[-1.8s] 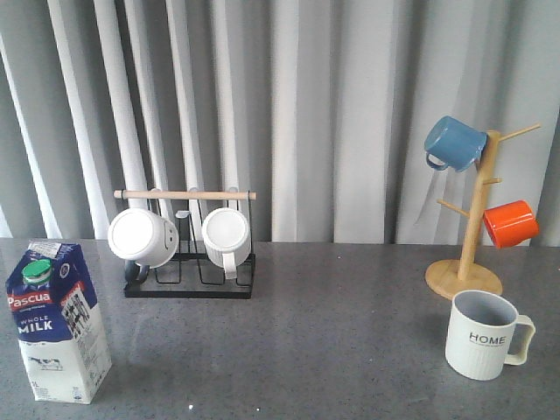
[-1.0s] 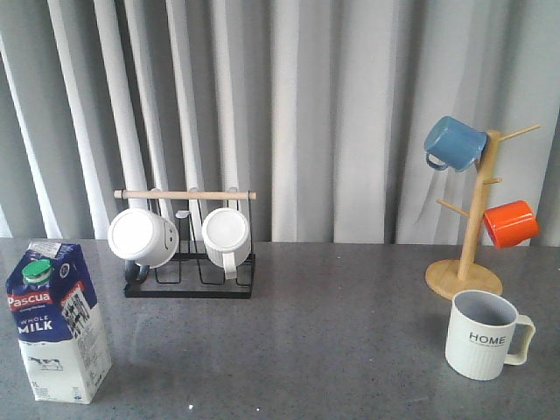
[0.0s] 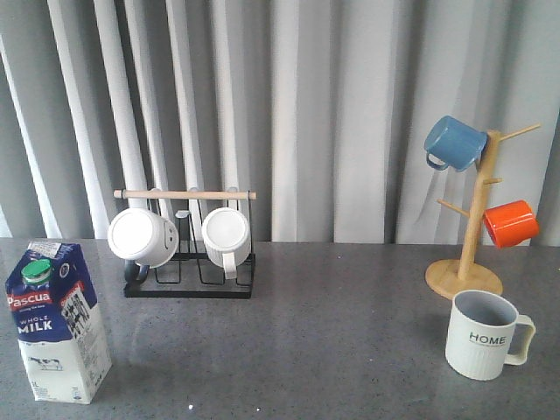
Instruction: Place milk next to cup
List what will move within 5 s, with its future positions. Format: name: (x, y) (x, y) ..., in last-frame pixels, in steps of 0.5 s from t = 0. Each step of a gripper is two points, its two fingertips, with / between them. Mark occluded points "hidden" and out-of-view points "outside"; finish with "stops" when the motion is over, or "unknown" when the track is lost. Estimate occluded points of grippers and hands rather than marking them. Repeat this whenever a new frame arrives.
robot's right gripper: outside outside (558, 279)/outside (548, 255)/outside (533, 281)/outside (551, 335)/outside (532, 361)/outside (526, 355)/outside (533, 354)/outside (523, 355)/outside (518, 361)/outside

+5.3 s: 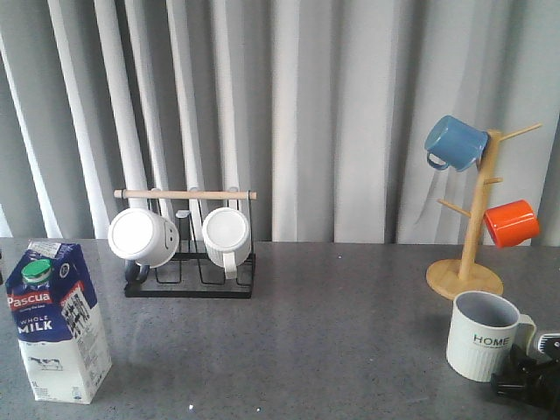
white HOME mug: (487, 336) (479, 337) (399, 330) (364, 331) (347, 334) (330, 338) stops
robot's right gripper: (519, 356)/(553, 358) (519, 354)/(522, 354) (425, 337)/(428, 336) (365, 323)/(368, 323) (357, 349)/(360, 349) (360, 357)/(377, 355) (376, 324)/(399, 320) (466, 256)/(493, 250) (553, 215)/outside outside outside

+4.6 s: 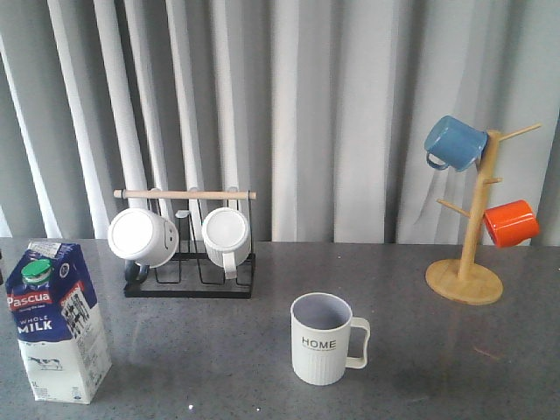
blue and white milk carton: (59, 323) (59, 323) (59, 323) (59, 322) (59, 322) (59, 321) (57, 320) (57, 316) (47, 278) (78, 243) (137, 238)
robot's left gripper: outside outside outside outside/(44, 205) (31, 244)/(77, 240) (39, 266)/(85, 262) (47, 271)/(81, 268) (49, 269)/(79, 266) (25, 228)/(57, 225) outside/(11, 174) (119, 189)/(148, 195)

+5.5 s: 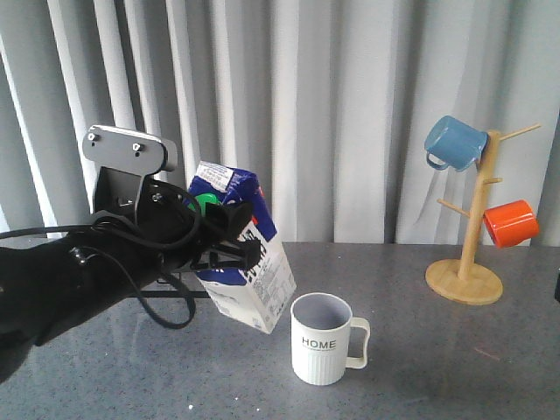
blue and white milk carton: (240, 247) (221, 277) (243, 296) (245, 301) (247, 307) stops
robot's left gripper: (220, 201)/(250, 209) (204, 237)/(236, 239) (241, 255)/(271, 256) (254, 263)/(284, 265) (256, 270)/(285, 271) (251, 270)/(280, 271) (251, 270)/(280, 271) (251, 270)/(280, 271) (238, 271)/(291, 273) (228, 263)/(284, 264) (213, 193)/(242, 192)

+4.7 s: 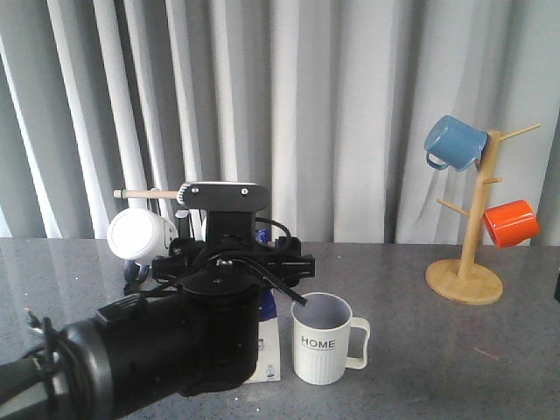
robot's left gripper: (221, 245)/(276, 245) (204, 159)/(207, 159) (246, 137)/(246, 137) (371, 129)/(372, 129) (356, 156)/(356, 156) (375, 182)/(375, 182) (198, 275)/(198, 275) outside outside outside outside

